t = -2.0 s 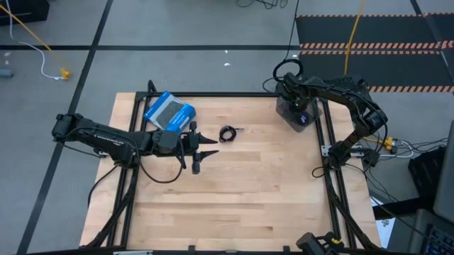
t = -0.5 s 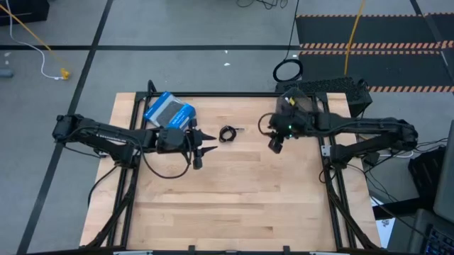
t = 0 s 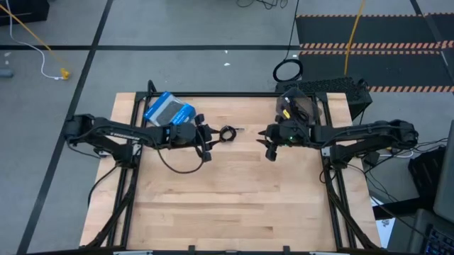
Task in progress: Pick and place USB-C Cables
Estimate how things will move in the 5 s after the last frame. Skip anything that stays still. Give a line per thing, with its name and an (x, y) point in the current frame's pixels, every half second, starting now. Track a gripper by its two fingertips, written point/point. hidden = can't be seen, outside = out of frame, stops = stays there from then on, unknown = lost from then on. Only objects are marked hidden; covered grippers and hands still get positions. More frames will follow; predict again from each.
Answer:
coiled black USB-C cable: (228, 133) (228, 133) (228, 133) (228, 133) hidden hidden hidden hidden hidden hidden (231, 110)
robot's left gripper: (221, 132)/(223, 140) (225, 131)/(226, 138) (224, 124)/(225, 131) (225, 123)/(225, 130) (225, 134)/(224, 140) (225, 135)/(224, 141) (229, 135)/(228, 141) (227, 138)/(227, 144) (229, 140)/(228, 142) (229, 134)/(229, 136) (225, 117)/(225, 119)

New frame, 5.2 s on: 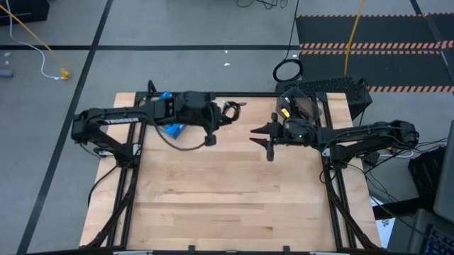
coiled black USB-C cable: (231, 110) (250, 130) (250, 137) (251, 139) (255, 139) (255, 140) (257, 137) (257, 133) (258, 129) (267, 119) (279, 109)
robot's left gripper: (231, 120)/(231, 123) (250, 139)/(249, 141) (250, 146)/(250, 148) (251, 146)/(250, 148) (254, 147)/(254, 149) (254, 147)/(253, 149) (250, 141)/(249, 152) (242, 141)/(242, 155) (230, 156)/(228, 171) (223, 161)/(222, 176) (222, 161)/(222, 176)
robot's right gripper: (250, 138)/(251, 131) (252, 139)/(251, 132) (257, 144)/(256, 137) (260, 148)/(258, 138) (256, 151)/(252, 140) (254, 147)/(253, 142) (257, 144)/(256, 141) (256, 136)/(256, 134) (254, 136)/(254, 135) (264, 124)/(265, 123) (278, 114)/(279, 112)

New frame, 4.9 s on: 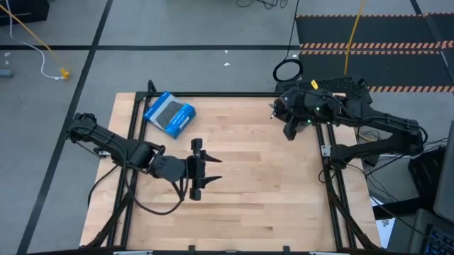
coiled black USB-C cable: (278, 109) (284, 110) (288, 111) hidden hidden hidden hidden (302, 113) stops
robot's left gripper: (222, 161)/(222, 176) (223, 161)/(222, 175) (223, 160)/(223, 174) (223, 160)/(223, 175) (226, 162)/(226, 176) (227, 162)/(226, 176) (227, 162)/(226, 176) (221, 158)/(221, 171) (219, 153)/(219, 157) (207, 140)/(208, 143) (205, 140)/(206, 142)
robot's right gripper: (276, 115)/(277, 113) (284, 117)/(285, 116) (288, 119)/(289, 117) (292, 117)/(293, 116) (298, 112)/(299, 111) (296, 113)/(302, 110) (288, 116)/(294, 111) (271, 139)/(274, 132) (267, 155)/(267, 153) (267, 158)/(267, 158) (270, 160)/(270, 160)

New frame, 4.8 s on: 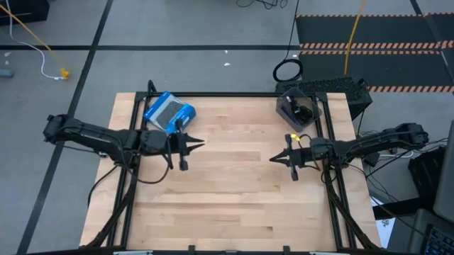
robot's left gripper: (205, 141)/(205, 144) (206, 139)/(206, 141) (204, 140)/(205, 143) (196, 148)/(196, 150) (188, 153)/(188, 153) (185, 153)/(185, 154) (185, 153)/(185, 153) (184, 153)/(184, 153) (184, 153)/(184, 154) (184, 154)/(184, 155) (185, 150)/(185, 150)
robot's right gripper: (269, 159)/(269, 159) (272, 158)/(272, 158) (274, 158)/(274, 158) (276, 157)/(276, 157) (278, 156)/(278, 156) (280, 153)/(280, 153) (283, 152)/(283, 152) stops

